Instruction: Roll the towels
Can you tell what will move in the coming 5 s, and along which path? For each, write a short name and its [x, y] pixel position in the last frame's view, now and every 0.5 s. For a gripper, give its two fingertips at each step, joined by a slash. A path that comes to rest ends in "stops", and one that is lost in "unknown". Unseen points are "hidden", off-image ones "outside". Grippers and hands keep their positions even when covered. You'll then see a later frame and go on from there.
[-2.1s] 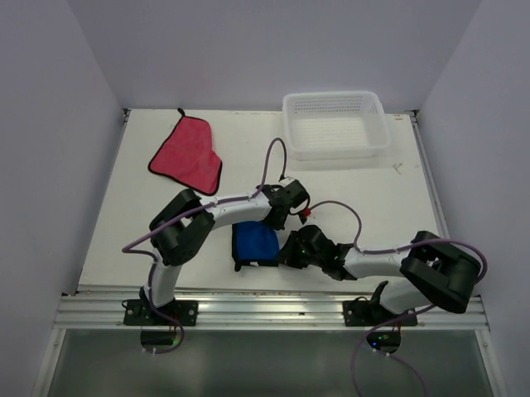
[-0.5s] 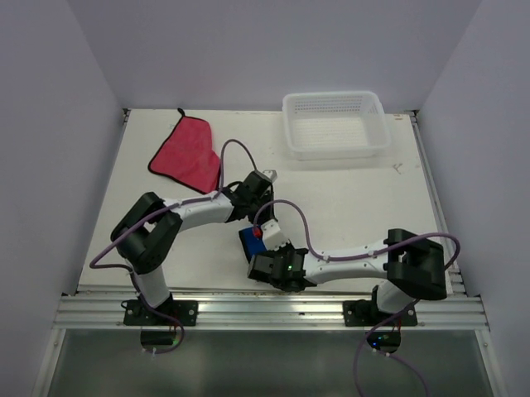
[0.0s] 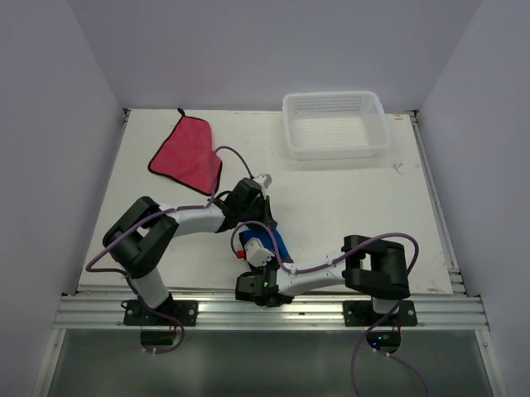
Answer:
robot's right gripper: [289, 261]/[290, 260] [288, 261]/[289, 260] [287, 260]/[288, 259] [285, 263]/[289, 259] [285, 259]/[292, 255] [287, 243]/[301, 243] [286, 248]/[298, 249] [281, 252]/[291, 253] [281, 255]/[290, 257] [280, 259]/[287, 259] [279, 259]/[282, 259]

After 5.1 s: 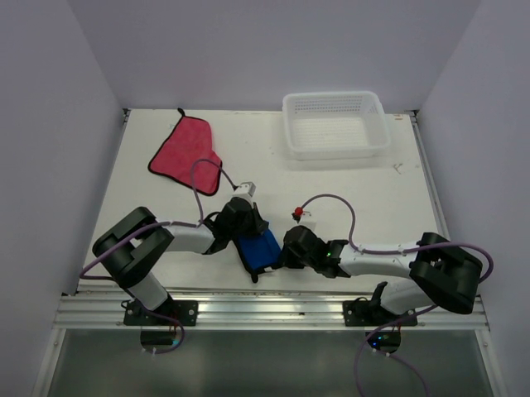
blue towel: [258, 249] [261, 250] [263, 251] [264, 253] [266, 254] [266, 254] [266, 255] [266, 255] [264, 255] [260, 246] [257, 238]
robot's left gripper: [265, 225]/[265, 225] [263, 224]/[264, 224] [261, 225]/[262, 225] [250, 218]/[257, 218] [257, 205]/[267, 205] [266, 217]/[278, 218] [265, 227]/[274, 228] [263, 237]/[270, 238] [258, 240]/[263, 241] [260, 233]/[263, 234] [262, 220]/[265, 220]
robot's right gripper: [279, 259]/[282, 259] [285, 254]/[288, 254] [284, 255]/[286, 254] [289, 259]/[292, 258] [291, 260]/[293, 259] [290, 260]/[293, 259] [291, 260]/[293, 259] [291, 260]/[293, 259] [288, 260]/[291, 259] [281, 262]/[283, 261] [271, 253]/[273, 252]

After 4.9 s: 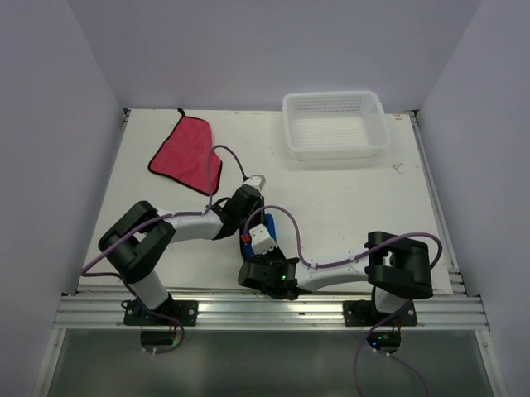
blue towel: [258, 238] [255, 238] [251, 238] [246, 238] [242, 237] [242, 238] [242, 239] [244, 241] [249, 243] stops
robot's left gripper: [262, 220]/[265, 221] [260, 220]/[263, 220] [256, 220]/[259, 220] [248, 221]/[253, 221] [231, 218]/[239, 219] [238, 209]/[247, 210] [246, 221]/[253, 222] [247, 223]/[251, 224] stops
robot's right gripper: [271, 253]/[274, 252] [265, 255]/[267, 254] [260, 256]/[262, 254] [259, 256]/[260, 254] [256, 256]/[257, 254] [256, 256]/[257, 254] [256, 256]/[257, 254] [260, 255]/[261, 253] [269, 258]/[274, 251] [256, 260]/[269, 251] [266, 250]/[281, 245]

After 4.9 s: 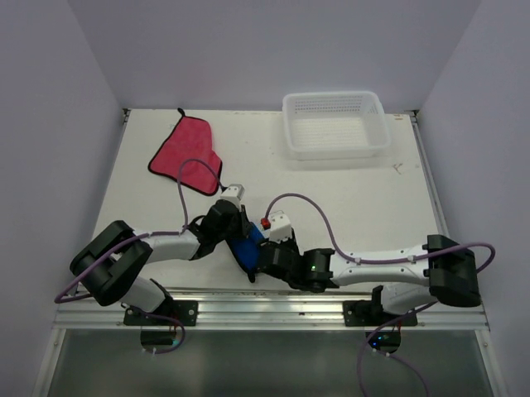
robot's left gripper: [248, 226]/[251, 226] [248, 225]/[250, 226] [248, 225]/[250, 226] [250, 221]/[253, 221] [252, 217]/[255, 217] [244, 211]/[249, 211] [237, 235]/[240, 235] [242, 238]/[244, 238] [247, 237]/[249, 237] stops
robot's right gripper: [264, 253]/[279, 247] [269, 252]/[282, 252] [271, 259]/[274, 259] [271, 257]/[273, 257] [270, 254]/[271, 253] [272, 254]/[274, 254] [272, 255]/[274, 254] [270, 257]/[271, 257] [262, 264]/[263, 263] [257, 265]/[257, 263] [255, 265]/[256, 263]

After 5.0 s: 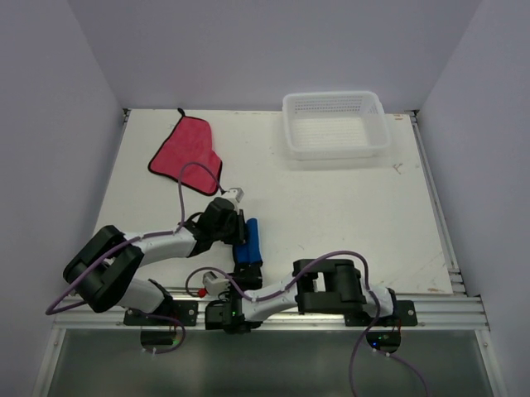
robot's left gripper: [248, 236]/[251, 236] [243, 236]/[245, 237] [229, 229]/[232, 229] [244, 217]/[247, 218] [256, 226]/[258, 227] [250, 237]/[251, 237] stops
robot's right gripper: [255, 265]/[256, 263] [254, 263]/[254, 262] [254, 262]/[254, 260] [254, 261]/[254, 260] [255, 260]/[255, 259] [255, 260]/[255, 259] [255, 259]/[255, 258] [256, 263]/[258, 257] [254, 263]/[263, 255] [261, 249]/[273, 244] [251, 251]/[263, 250]

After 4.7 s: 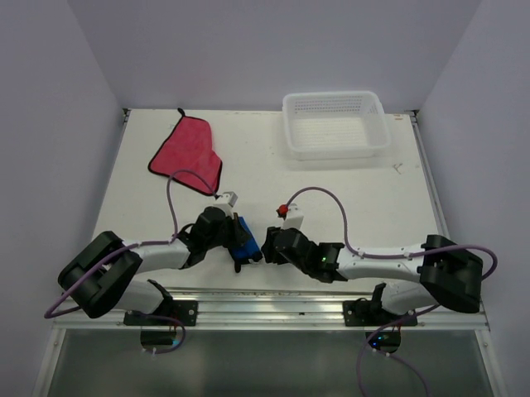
blue towel: [243, 242] [242, 242] [241, 242] [241, 243] [239, 246] [240, 249] [240, 251] [238, 251] [239, 252] stops
robot's left gripper: [249, 236]/[249, 236] [249, 236]/[249, 236] [248, 237]/[248, 237] [248, 236]/[248, 236] [246, 225]/[246, 225] [245, 228]/[245, 228] [244, 227]/[244, 227] [246, 225]/[246, 225] [243, 236]/[243, 236] stops
robot's right gripper: [261, 248]/[273, 246] [251, 253]/[263, 252] [250, 253]/[259, 254] [253, 255]/[256, 255] [253, 260]/[256, 259] [255, 261]/[258, 259] [253, 264]/[255, 262] [253, 263]/[255, 261] [254, 263]/[255, 261] [254, 263]/[256, 261] [252, 267]/[257, 262]

